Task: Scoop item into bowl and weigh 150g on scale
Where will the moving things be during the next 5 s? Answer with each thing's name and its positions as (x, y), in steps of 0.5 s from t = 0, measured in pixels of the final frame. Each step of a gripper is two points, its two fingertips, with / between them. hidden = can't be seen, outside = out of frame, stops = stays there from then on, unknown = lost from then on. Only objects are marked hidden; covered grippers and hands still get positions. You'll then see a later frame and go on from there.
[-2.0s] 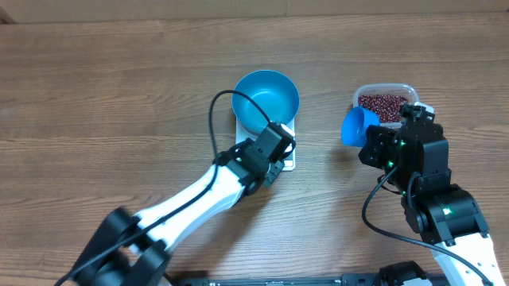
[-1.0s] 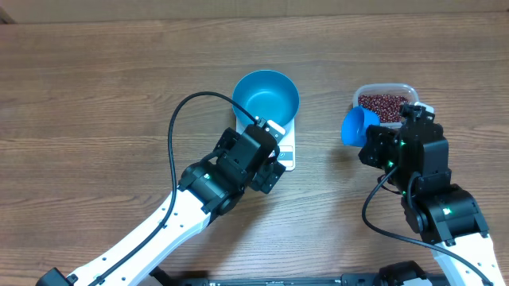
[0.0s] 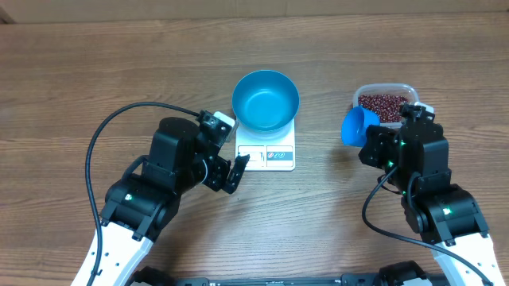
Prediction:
blue measuring scoop: (362, 128) (362, 128) (362, 128) (362, 128) (362, 128) (362, 128) (362, 128) (362, 128) (362, 128) (361, 124) (370, 114)
robot's left gripper: (210, 136)/(247, 158) (208, 137)/(243, 163) (208, 138)/(240, 164) (202, 134)/(236, 158) (203, 134)/(236, 157) (212, 136)/(245, 164) (220, 130)/(252, 161) (222, 132)/(254, 162) stops
robot's right gripper: (372, 130)/(372, 130) (372, 130)/(372, 130) (372, 130)/(372, 130) (372, 130)/(372, 130) (372, 130)/(372, 130) (372, 130)/(372, 130) (372, 130)/(372, 130) (372, 130)/(372, 130) (372, 130)/(372, 130) (372, 129)/(372, 129) (376, 119)/(376, 119)

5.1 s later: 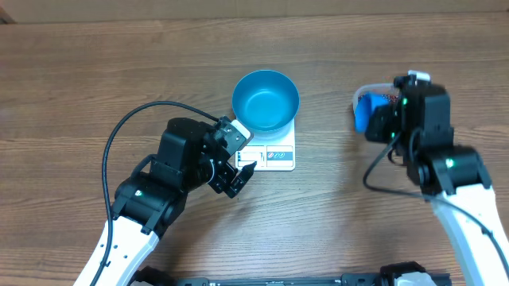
blue measuring scoop: (372, 112) hidden hidden hidden hidden hidden hidden hidden hidden (401, 93) hidden
robot's right gripper: (380, 112)/(380, 112) (406, 91)/(406, 91) (411, 86)/(411, 86) (401, 91)/(401, 91) (391, 93)/(391, 93) (389, 95)/(389, 95) (389, 94)/(389, 94) (389, 91)/(389, 91) (385, 84)/(385, 84) (383, 90)/(383, 90) (387, 95)/(387, 95)

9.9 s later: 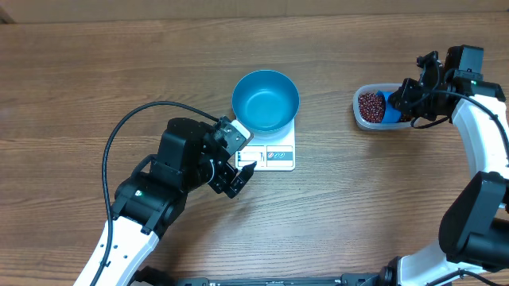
robot's right gripper: (391, 100)/(391, 100) (390, 100)/(391, 100) (389, 100)/(389, 100) (390, 100)/(390, 100) (397, 102)/(397, 102) (397, 102)/(397, 102) (399, 102)/(399, 102) (400, 105)/(400, 105) (400, 106)/(400, 106) (401, 106)/(401, 106) (411, 110)/(411, 110)

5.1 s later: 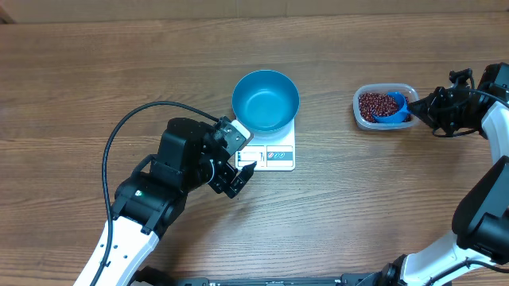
blue measuring scoop: (394, 107) (394, 107) (396, 106) (398, 105) (398, 104) (396, 102) (393, 99) (391, 95) (389, 90) (388, 87) (376, 86)
robot's right gripper: (411, 110)/(411, 110) (410, 107)/(410, 107) (411, 105)/(411, 105) (417, 105)/(417, 105) (416, 103)/(416, 103) (414, 103)/(414, 103) (412, 99)/(412, 99) (410, 96)/(410, 96) (409, 92)/(409, 92) (409, 88)/(409, 88) (401, 88)/(401, 88)

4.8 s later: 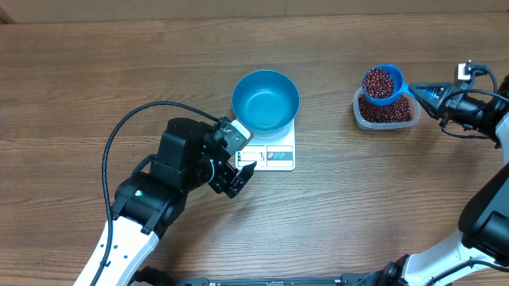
blue measuring scoop: (388, 85) (358, 86) (327, 88) (298, 82) (287, 78) (286, 81) (286, 87) (287, 89) (286, 87) (279, 83) (274, 82)
robot's right gripper: (409, 88)/(409, 88) (384, 88)/(384, 88) (349, 87)/(349, 87) (319, 80)/(319, 80) (310, 74)/(310, 74) (302, 74)/(302, 74) (303, 73)/(303, 73) (303, 72)/(303, 72) (304, 70)/(304, 70) (289, 67)/(289, 67) (289, 67)/(289, 67)

